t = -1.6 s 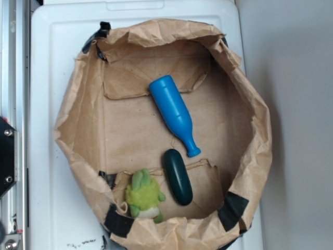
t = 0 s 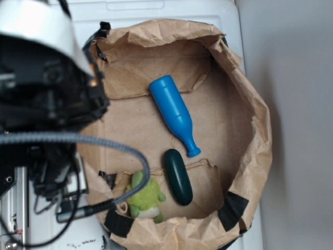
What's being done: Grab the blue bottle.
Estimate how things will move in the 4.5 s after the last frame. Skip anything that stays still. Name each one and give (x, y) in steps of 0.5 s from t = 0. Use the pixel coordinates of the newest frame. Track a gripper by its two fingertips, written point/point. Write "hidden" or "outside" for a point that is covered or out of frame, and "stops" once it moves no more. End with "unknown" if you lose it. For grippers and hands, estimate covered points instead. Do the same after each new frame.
blue plastic bottle: (174, 114) (174, 114) (174, 114) (174, 114) (174, 114) (174, 114) (174, 114) (169, 120) (177, 125) (179, 124)
dark green toy cucumber: (177, 177) (177, 177) (177, 177) (177, 177) (177, 177) (177, 177) (177, 177) (175, 178) (177, 184) (183, 187)
black robot gripper: (98, 114)/(39, 124) (162, 92)/(96, 105) (204, 81)/(136, 83) (207, 75)/(141, 74) (218, 68)/(163, 53) (219, 80)/(172, 57) (191, 89)/(148, 68) (205, 80)/(149, 123) (199, 105)/(166, 131) (193, 114)/(168, 133)

